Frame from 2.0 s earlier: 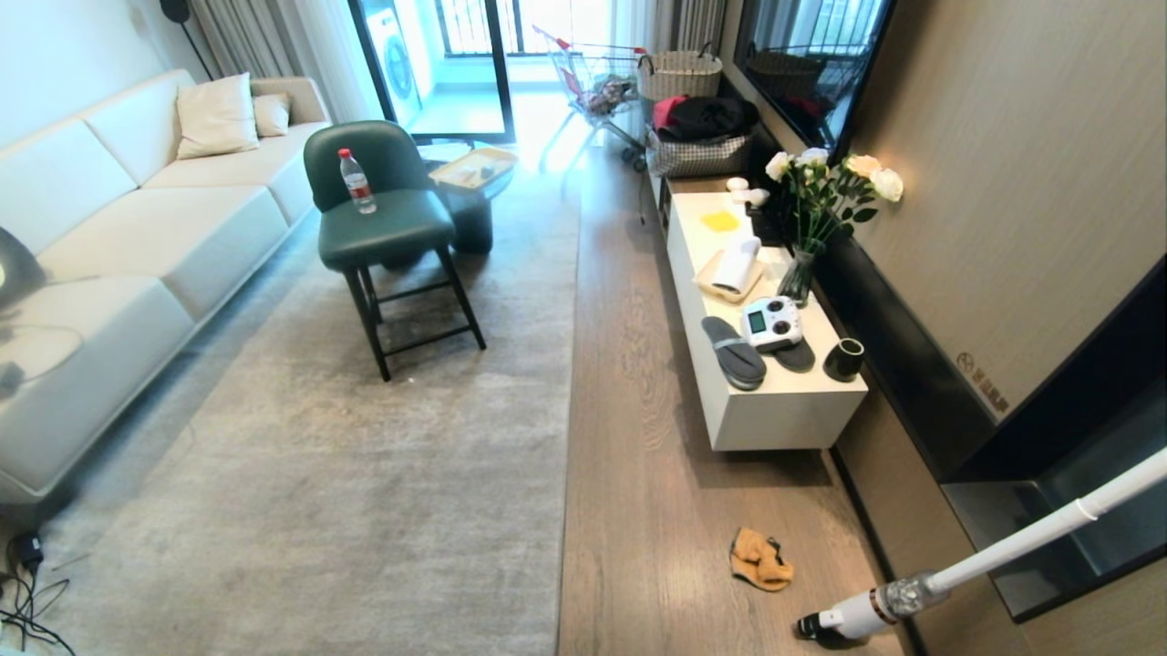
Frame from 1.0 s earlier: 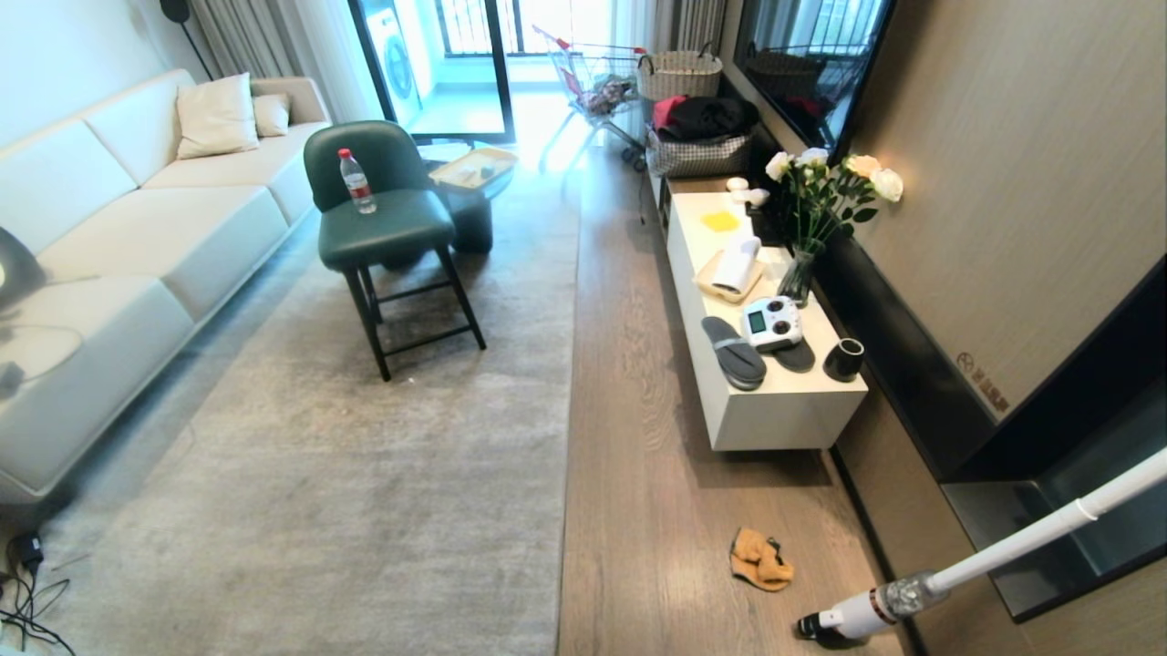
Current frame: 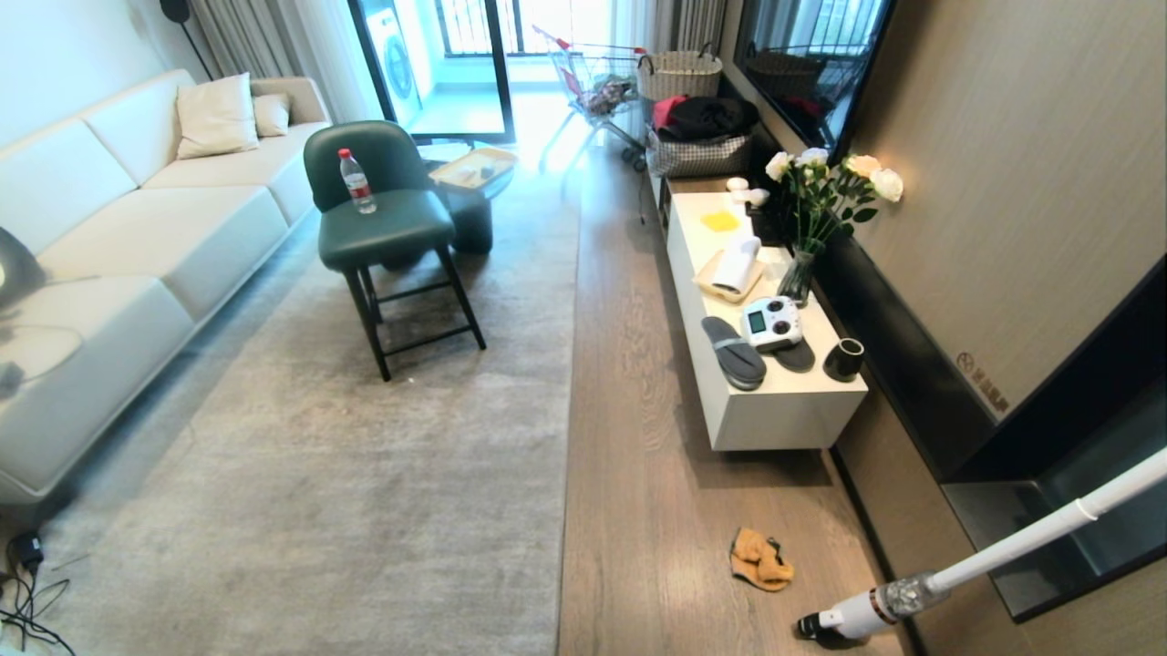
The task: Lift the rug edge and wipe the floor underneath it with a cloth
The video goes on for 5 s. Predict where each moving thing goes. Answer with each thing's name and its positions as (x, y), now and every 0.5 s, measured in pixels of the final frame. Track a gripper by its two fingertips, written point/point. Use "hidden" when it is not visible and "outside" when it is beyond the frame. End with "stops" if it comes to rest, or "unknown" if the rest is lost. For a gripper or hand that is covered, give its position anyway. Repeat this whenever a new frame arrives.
orange cloth: (760, 559) (760, 559) (760, 559) (760, 559) (760, 559) (760, 559) (764, 556) (765, 553) (770, 545) (776, 536) (781, 528)

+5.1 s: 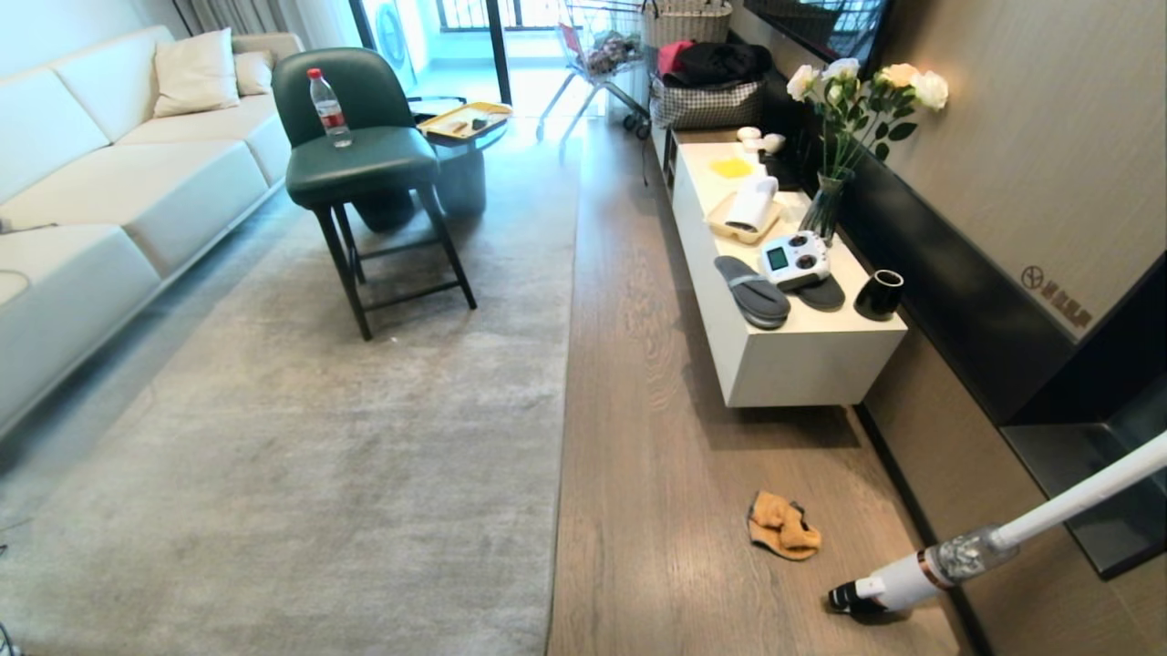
orange cloth: (782, 527) (791, 513) (799, 500) (803, 493) (805, 490) (805, 488) (806, 486) (807, 481) (809, 470) (816, 443) (825, 415)

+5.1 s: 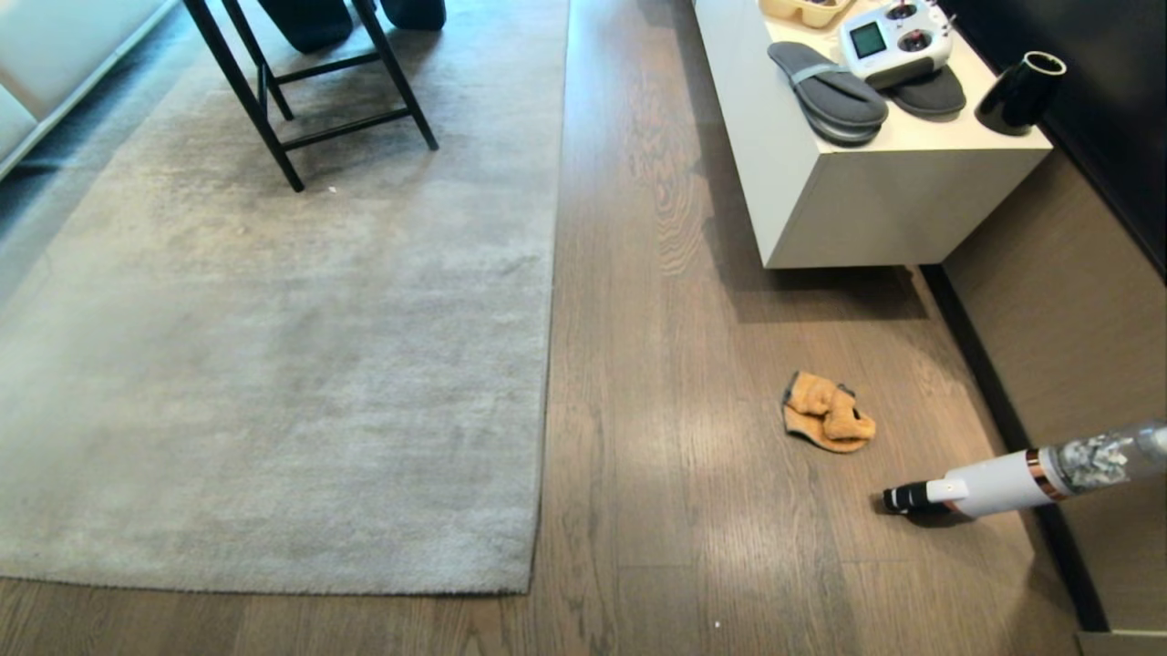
orange cloth: (826, 412) (838, 386) (853, 359) (870, 332) (892, 304) (920, 274) (956, 244) (1003, 214) (1044, 187) stops

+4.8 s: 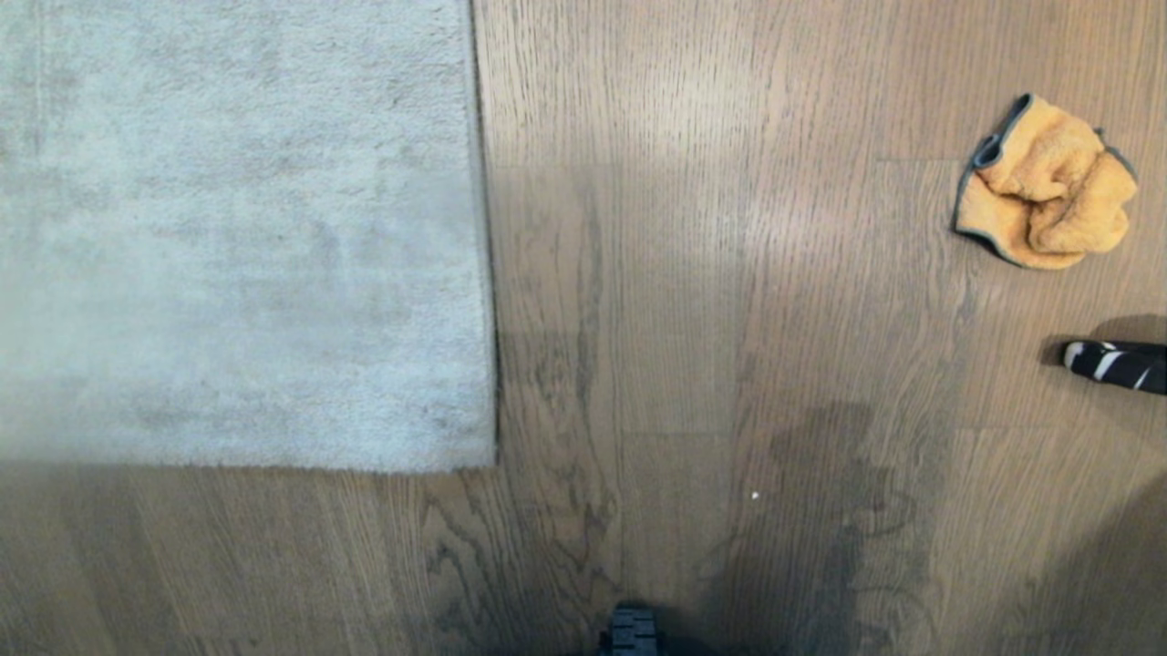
robot's right gripper: outside outside outside outside (1040, 510)/(1043, 509) (974, 365)/(1014, 362) (971, 314)/(1055, 309) (996, 264)/(1105, 255) (988, 223)/(1100, 212) (998, 219)/(1111, 212) (999, 205)/(1109, 203)

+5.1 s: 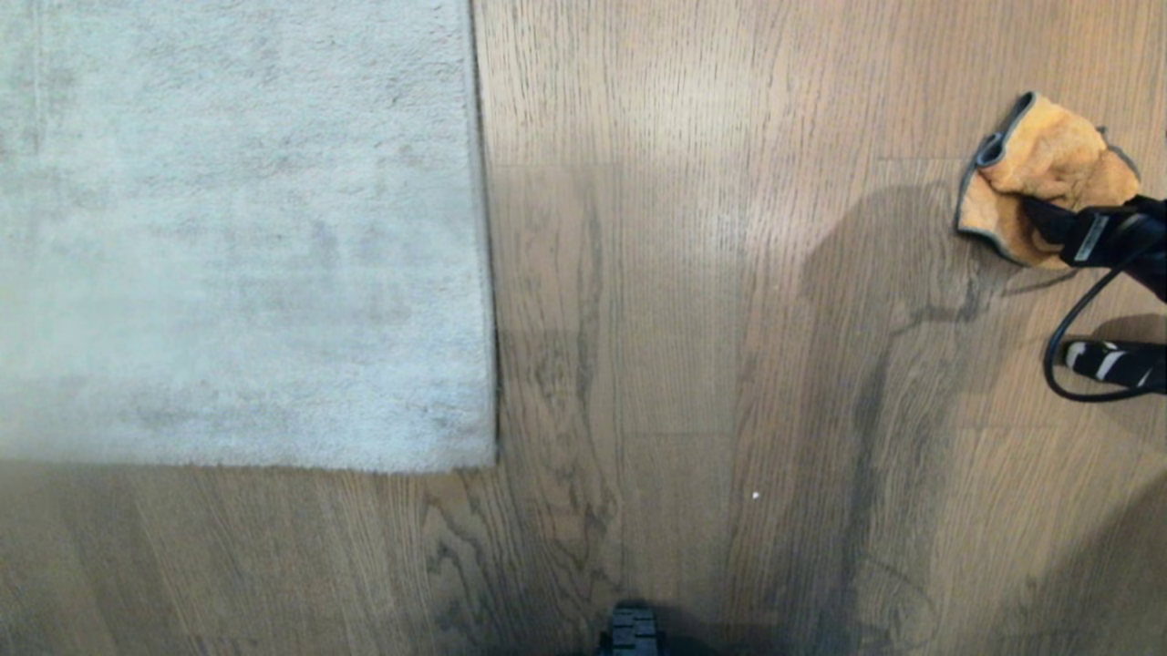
orange cloth: (1047, 186) (1049, 187) (1057, 201) (1077, 244) (1099, 306) (1117, 398) (1114, 517) (1106, 578) (1116, 599) (1124, 600) (1125, 600)
robot's right gripper: (1000, 207)/(1104, 204) (1037, 213)/(1053, 213) (1050, 224)/(1058, 225) (1077, 268)/(1086, 268) (1124, 332)/(1134, 332) (1157, 451)/outside (1146, 601)/(1158, 599) (1137, 654)/(1148, 654) outside outside outside

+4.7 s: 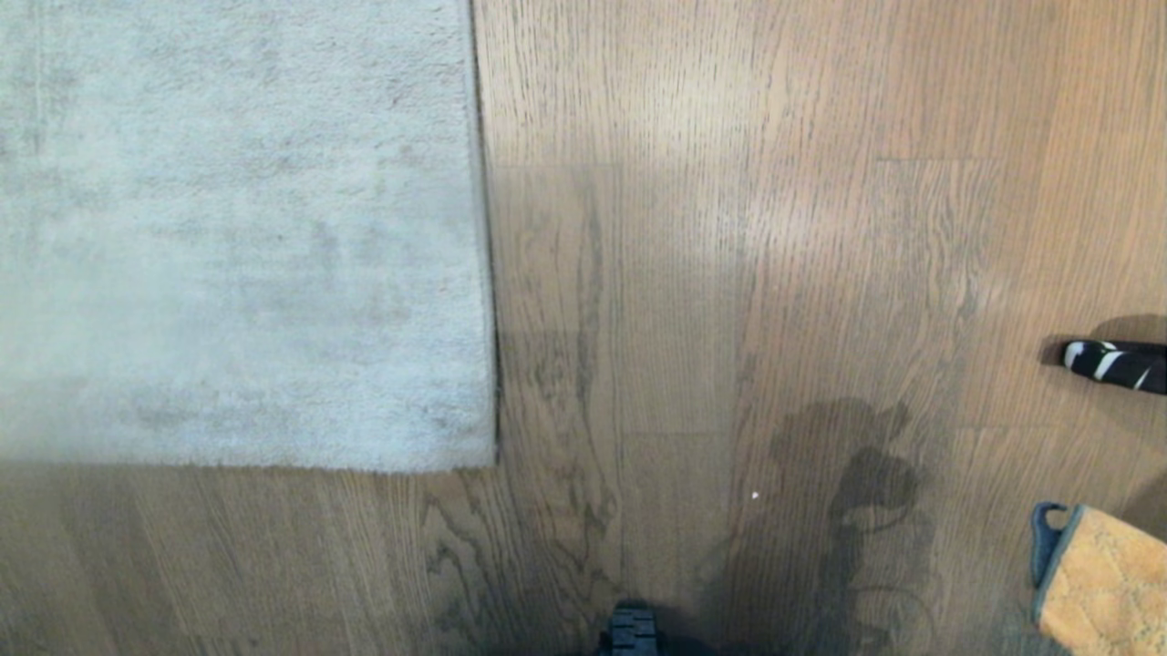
robot's left gripper: outside outside outside outside outside outside outside outside (187, 546)/(190, 547) (362, 417)/(364, 418) (470, 401)/(472, 401)

